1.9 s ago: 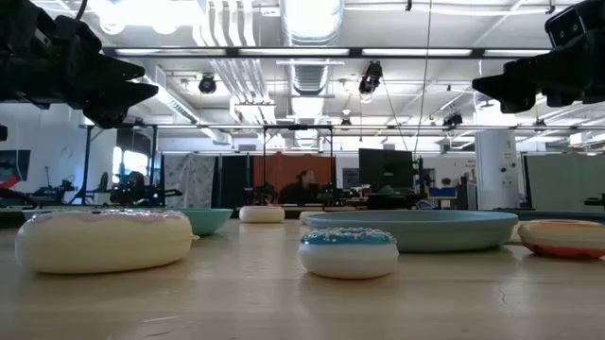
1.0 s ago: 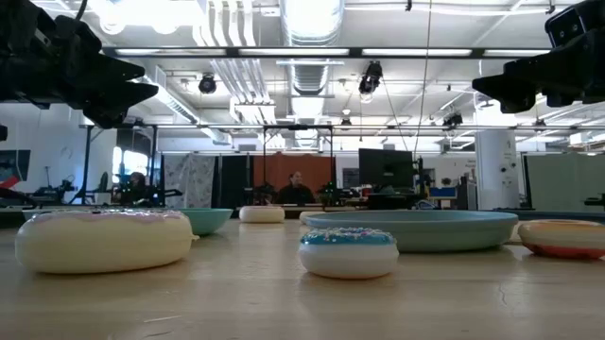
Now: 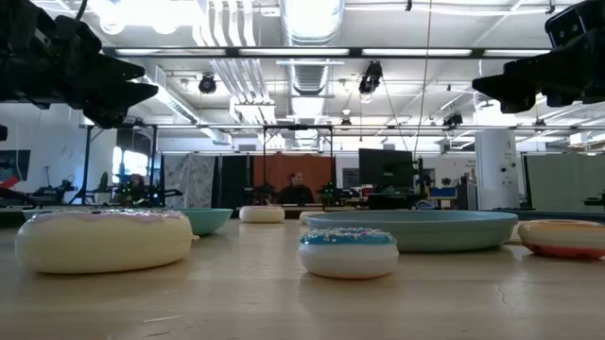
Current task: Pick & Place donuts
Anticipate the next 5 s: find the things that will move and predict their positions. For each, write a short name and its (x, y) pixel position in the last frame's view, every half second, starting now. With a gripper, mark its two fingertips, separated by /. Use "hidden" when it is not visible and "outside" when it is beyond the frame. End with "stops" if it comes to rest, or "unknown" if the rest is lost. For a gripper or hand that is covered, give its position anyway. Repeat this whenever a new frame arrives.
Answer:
robot's right gripper: (502, 72)/(473, 85) (502, 72)/(473, 85) (502, 72)/(473, 85) (502, 72)/(473, 85) (502, 72)/(473, 85) (502, 72)/(473, 85) (502, 72)/(473, 85) (502, 72)/(473, 85) (502, 47)/(477, 90) (468, 69)/(468, 112) (455, 72)/(456, 114)

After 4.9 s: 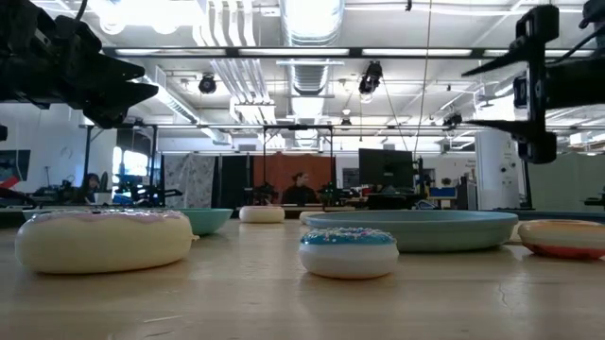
large donut with pale icing: hidden hidden hidden hidden hidden hidden hidden hidden hidden (471, 113) (451, 184)
robot's right gripper: (459, 78)/(461, 120) (434, 42)/(437, 88) outside outside outside outside outside outside outside (505, 114)/(505, 114) (463, 188)/(463, 188)

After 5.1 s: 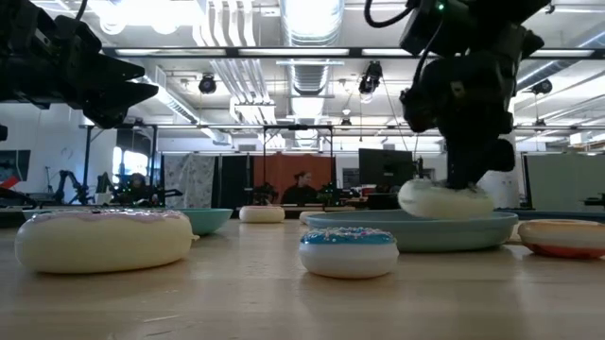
large donut with pale icing: (446, 201) (441, 214) stops
robot's left gripper: (153, 98)/(143, 85) (153, 98)/(143, 85) (153, 98)/(143, 85) (154, 78)/(148, 52) (161, 85)/(159, 62) stops
robot's right gripper: (452, 196)/(454, 198) (435, 157)/(439, 167) (345, 103)/(356, 126) (341, 105)/(351, 124) (287, 82)/(303, 109) (281, 81)/(299, 105) stops

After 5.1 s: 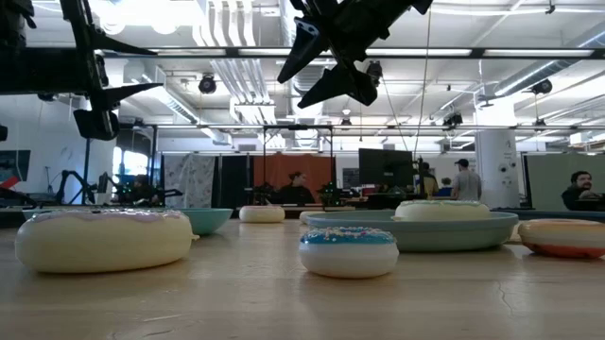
robot's left gripper: (161, 89)/(160, 65) (161, 89)/(160, 65) (161, 89)/(160, 65) (161, 89)/(160, 66) (161, 91)/(160, 67) (161, 90)/(160, 67) (161, 91)/(160, 67) (161, 90)/(160, 67) (162, 93)/(161, 70) (174, 102)/(179, 82) (224, 132)/(234, 121)
robot's right gripper: (281, 84)/(298, 106) (281, 84)/(298, 106) (281, 84)/(298, 106) (286, 109)/(305, 128) (300, 170)/(321, 181) (273, 178)/(291, 186) (264, 191)/(282, 196) (247, 135)/(262, 146) (262, 50)/(278, 60) (343, 60)/(359, 74) (351, 72)/(366, 87)

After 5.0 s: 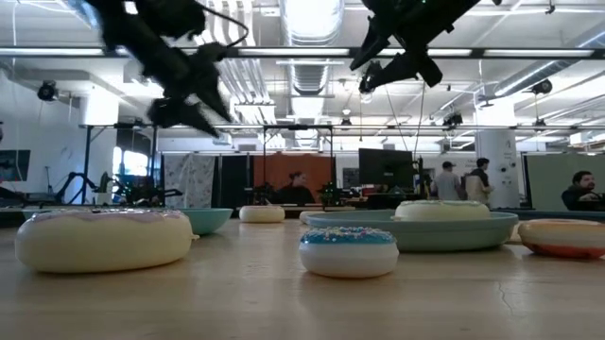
large donut with pale icing: (441, 214) (441, 214) (441, 214) (441, 214) (441, 214) (441, 214) (460, 215) (468, 215) stops
large donut with pink icing: (262, 214) (262, 214) (265, 214) (269, 214) (291, 171) (344, 173) (361, 182) (386, 186) (398, 195) (396, 200) (395, 201)
grey-green plate: (411, 230) (411, 230) (411, 230) (411, 230) (411, 230) (411, 230) (434, 232) (443, 232) stops
tan donut with red icing: (567, 239) (567, 239) (567, 239) (567, 239) (567, 239) (567, 239) (592, 240) (601, 240) stops
robot's left gripper: (221, 131)/(231, 120) (243, 177)/(253, 169) (243, 201)/(250, 197) (256, 208)/(260, 206) (281, 163)/(281, 163) (326, 170)/(326, 170) (337, 189)/(337, 189) (368, 165)/(368, 165) (362, 186)/(369, 179) (306, 147)/(308, 140) (209, 131)/(197, 121)
robot's right gripper: (351, 72)/(366, 86) (372, 89)/(387, 101) (372, 88)/(389, 99) (371, 88)/(389, 100) (388, 67)/(404, 81) (398, 72)/(415, 84) (396, 77)/(413, 88) (397, 78)/(414, 89) (399, 79)/(415, 89) (400, 78)/(415, 88) (398, 72)/(411, 85)

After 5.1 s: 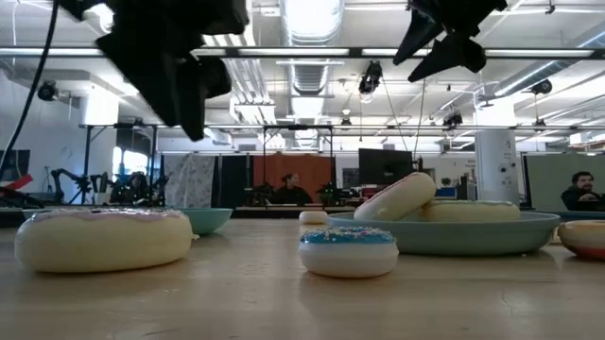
lilac donut with chocolate drizzle: (104, 242) (104, 242) (106, 242) (190, 224) (328, 193) (441, 171) (448, 186) (444, 199) stops
robot's left gripper: (192, 132)/(171, 122) (174, 176)/(137, 171) (176, 234)/(140, 237) (204, 207)/(203, 207) (389, 65)/(389, 65) (418, 153)/(418, 153) (425, 159)/(425, 159) (414, 164)/(424, 164) (335, 77)/(341, 75) (230, 122)/(236, 121) (181, 166)/(189, 168)
robot's right gripper: (394, 65)/(407, 80) (393, 54)/(408, 71) (396, 59)/(411, 76) (397, 61)/(412, 78) (405, 14)/(419, 36) (410, 11)/(424, 34) (411, 15)/(426, 37) (411, 15)/(426, 37) (412, 17)/(427, 39) (414, 44)/(429, 61) (410, 57)/(426, 71)

